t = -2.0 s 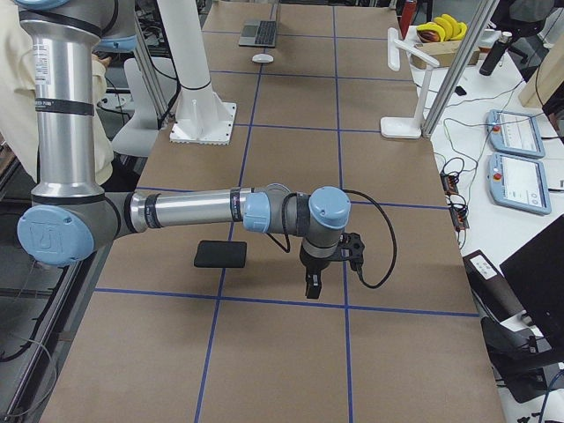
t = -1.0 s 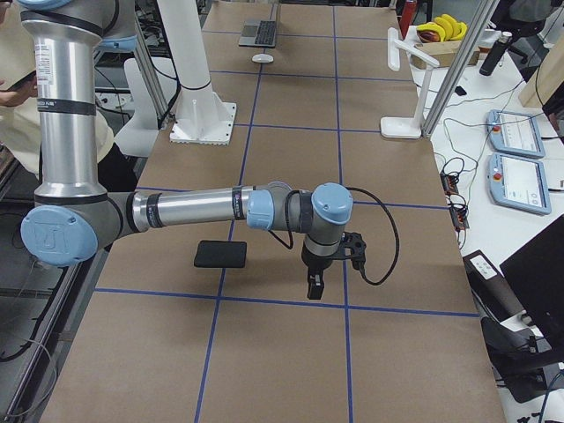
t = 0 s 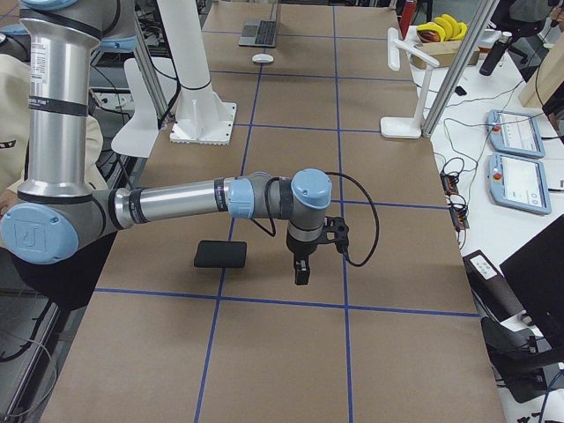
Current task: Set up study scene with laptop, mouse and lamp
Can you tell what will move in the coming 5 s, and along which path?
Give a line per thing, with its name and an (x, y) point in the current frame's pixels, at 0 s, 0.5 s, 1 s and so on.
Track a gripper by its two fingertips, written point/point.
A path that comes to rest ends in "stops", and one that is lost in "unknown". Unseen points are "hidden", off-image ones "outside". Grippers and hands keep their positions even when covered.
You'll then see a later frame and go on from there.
grey laptop: (261, 30) (261, 30) (261, 30) (261, 30) (261, 30) (261, 30) (265, 29) (272, 27) (280, 27) (289, 27) (298, 27)
robot's left gripper: outside outside outside outside outside outside (276, 1)/(281, 1) (284, 1)/(285, 1) outside outside outside
robot's right gripper: (296, 253)/(299, 282) (295, 251)/(298, 279) (293, 250)/(296, 279) (291, 249)/(294, 279) (291, 250)/(294, 279) (290, 250)/(293, 279) (289, 251)/(292, 280) (289, 250)/(293, 279) (287, 251)/(291, 280) (285, 253)/(289, 283) (285, 255)/(288, 284)

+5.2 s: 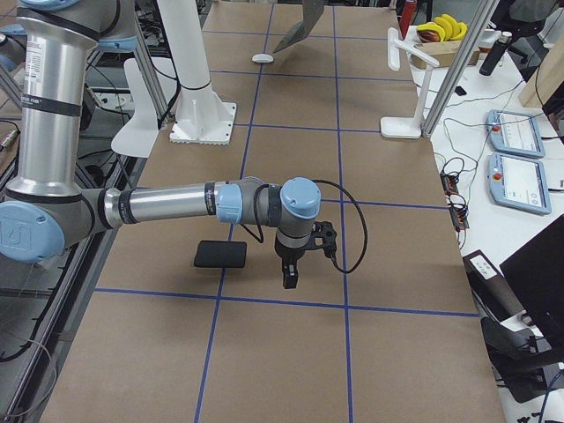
grey laptop: (301, 26) (309, 29) (311, 39) (313, 50) (315, 63) (317, 75) (320, 87) (324, 97) (331, 106) (339, 115) (345, 115)
robot's left gripper: outside outside outside (332, 4)/(334, 4) (332, 23)/(333, 23) (337, 34)/(338, 34) (345, 45)/(346, 45) (351, 63)/(352, 63) (356, 75)/(357, 75) (361, 82)/(362, 82) (368, 82)/(369, 82)
robot's right gripper: (284, 255)/(287, 285) (282, 257)/(285, 287) (278, 260)/(281, 289) (276, 261)/(278, 291) stops

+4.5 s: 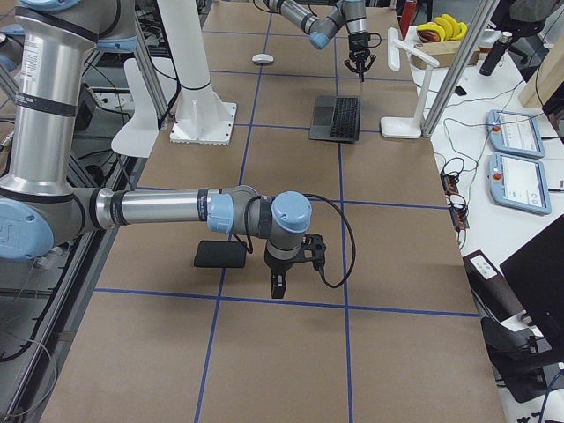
grey laptop: (338, 115) (345, 115) (351, 116) stops
robot's left gripper: (361, 82)/(362, 82) (368, 82)/(369, 82) (369, 83)/(370, 83) (361, 81)/(372, 77) (348, 69)/(366, 62) (334, 57)/(350, 49) (329, 42)/(344, 36) (329, 27)/(340, 24) (325, 13)/(332, 14) (322, 7)/(326, 10) (319, 6)/(322, 10)
robot's right gripper: (274, 264)/(275, 294) (274, 264)/(275, 294) (273, 265)/(274, 295) (273, 265)/(274, 295) (273, 265)/(274, 295) (273, 265)/(273, 295) (270, 269)/(270, 299) (269, 273)/(269, 303) (268, 278)/(267, 308) (264, 273)/(261, 303) (255, 253)/(251, 282)

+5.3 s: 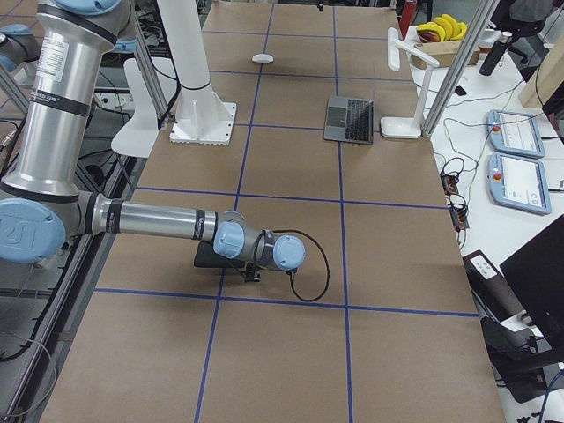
black mouse pad: (220, 254) (220, 254) (220, 254) (220, 254) (220, 252) (219, 249) (226, 241) (256, 221) (285, 201) (312, 180) (331, 161)
robot's right gripper: (249, 245)/(245, 272) (239, 243)/(237, 270) (235, 244)/(232, 270) (230, 242)/(228, 267) (228, 241)/(226, 265) (226, 246)/(225, 260) (227, 251)/(227, 251) (247, 232)/(247, 232) (284, 199)/(284, 200) (315, 169)/(315, 169) (333, 149)/(333, 149)

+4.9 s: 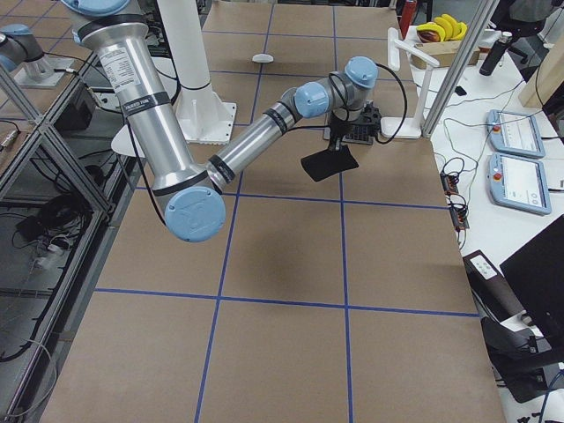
black mouse pad: (330, 163) (338, 152) (343, 146) (346, 142) (348, 144) (344, 161) (342, 168) stops
robot's left gripper: (311, 1)/(311, 3) outside/(311, 2) outside/(311, 2) outside/(312, 1) outside/(312, 1) outside/(312, 0) outside/(312, 1) (308, 3)/(311, 6) (300, 14)/(304, 19) (292, 30)/(295, 35) (280, 44)/(282, 52)
robot's right gripper: (330, 152)/(330, 152) (339, 139)/(339, 139) (343, 129)/(343, 129) (347, 127)/(347, 127) (349, 127)/(348, 130) (350, 121)/(348, 134) (346, 126)/(345, 142) (335, 156)/(337, 172) (324, 193)/(330, 212) (315, 221)/(325, 242) (309, 232)/(320, 254)

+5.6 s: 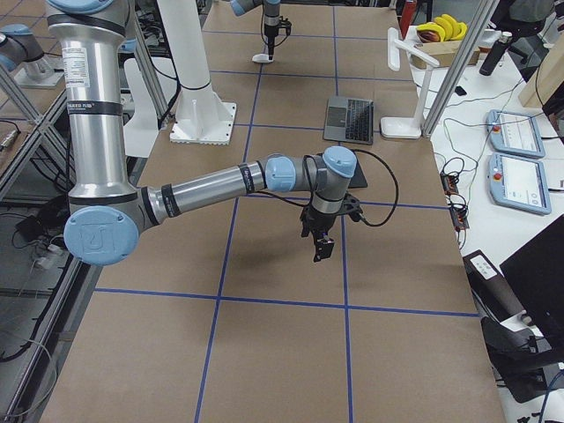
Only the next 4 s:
white computer mouse: (263, 58) (263, 58) (263, 58) (263, 58) (263, 58) (263, 58) (263, 58) (265, 62) (271, 69)
robot's left gripper: (270, 50)/(270, 59) (265, 52)/(263, 62) (263, 53)/(262, 63) (263, 54)/(262, 62) (263, 55)/(262, 61) (263, 55)/(261, 61) (262, 55)/(261, 61) (265, 60)/(263, 65) (272, 67)/(270, 72)

